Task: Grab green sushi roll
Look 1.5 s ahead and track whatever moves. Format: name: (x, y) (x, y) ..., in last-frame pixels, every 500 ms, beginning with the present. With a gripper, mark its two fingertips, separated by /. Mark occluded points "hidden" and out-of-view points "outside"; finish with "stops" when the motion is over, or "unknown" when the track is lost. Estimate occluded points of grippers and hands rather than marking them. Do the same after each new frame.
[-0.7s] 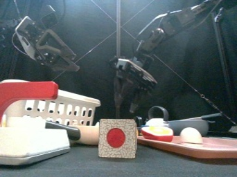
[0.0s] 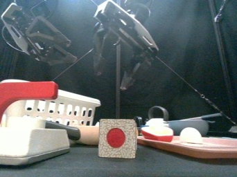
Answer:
left gripper: (70, 43)/(76, 59) (69, 45)/(75, 61) (67, 47)/(73, 63) (67, 48)/(73, 64)
right gripper: (98, 74)/(123, 89) (96, 76)/(129, 89) (98, 104)/(137, 113) (102, 130)/(146, 137)

